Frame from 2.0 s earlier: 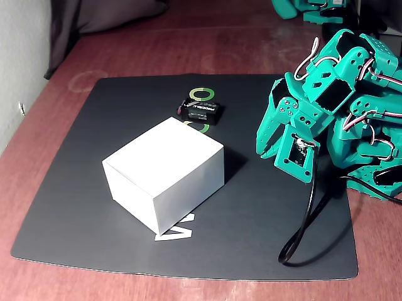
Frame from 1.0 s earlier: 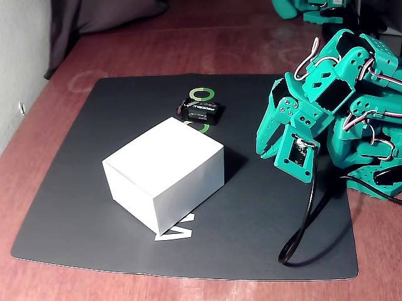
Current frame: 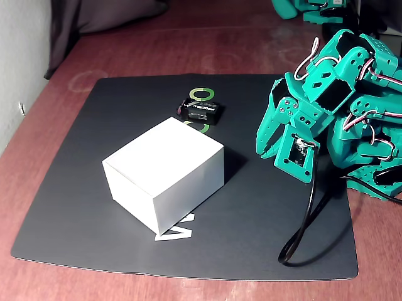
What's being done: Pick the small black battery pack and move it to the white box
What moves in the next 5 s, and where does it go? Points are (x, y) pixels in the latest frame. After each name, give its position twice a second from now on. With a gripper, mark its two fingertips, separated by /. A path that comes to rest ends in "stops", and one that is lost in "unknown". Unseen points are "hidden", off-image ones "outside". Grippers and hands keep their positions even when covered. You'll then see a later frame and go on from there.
gripper: (260, 156)/(260, 156) (260, 156)/(260, 156) (260, 156)/(260, 156) (260, 156)/(260, 156) (252, 143)/(252, 143) (217, 53)/(217, 53) (211, 41)/(211, 41) (208, 68)/(205, 73) (210, 92)/(205, 103) (187, 99)/(181, 109) (199, 101)/(193, 112)

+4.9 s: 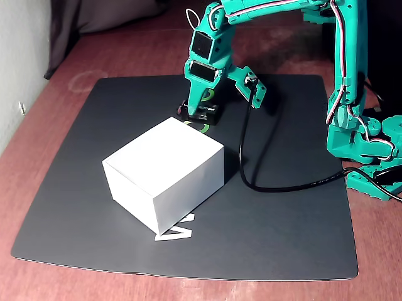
gripper: (199, 101)/(193, 111) (206, 113)/(200, 123) (197, 108)/(191, 119) (199, 113)/(193, 123) (200, 115)/(195, 125) (200, 117)/(195, 125) (211, 121)/(207, 129) (205, 118)/(201, 126) (205, 118)/(200, 125) (205, 118)/(201, 124) (202, 114)/(197, 120)

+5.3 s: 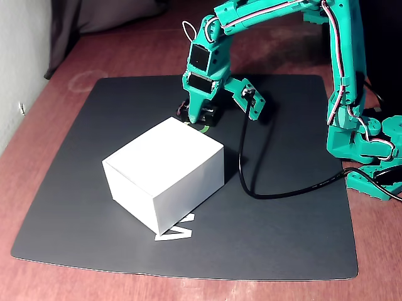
small black battery pack: (198, 113) (181, 87) (157, 51) (169, 54) (179, 62) (171, 71) (160, 106) (151, 142) (158, 164) (152, 169) (152, 173)
gripper: (200, 113)/(196, 120) (182, 89)/(176, 95) (150, 46)/(142, 48) (178, 63)/(168, 62) (180, 65)/(170, 63) (173, 77)/(162, 67) (158, 105)/(146, 96) (154, 146)/(140, 140) (166, 168)/(152, 165) (160, 171)/(147, 167) (160, 171)/(146, 167)

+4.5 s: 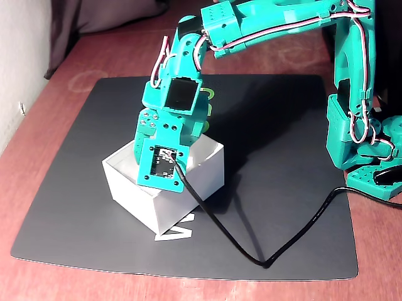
small black battery pack: (152, 169) (152, 173) (151, 178) (151, 182) stops
gripper: (160, 171)/(147, 167) (160, 171)/(146, 167) (160, 170)/(145, 168) (163, 171)/(139, 167) (156, 158)/(133, 153) (147, 103)/(125, 88) (207, 111)/(187, 97) (231, 132)/(211, 122) (248, 144)/(230, 135) (257, 151)/(247, 147) (259, 155)/(252, 152)

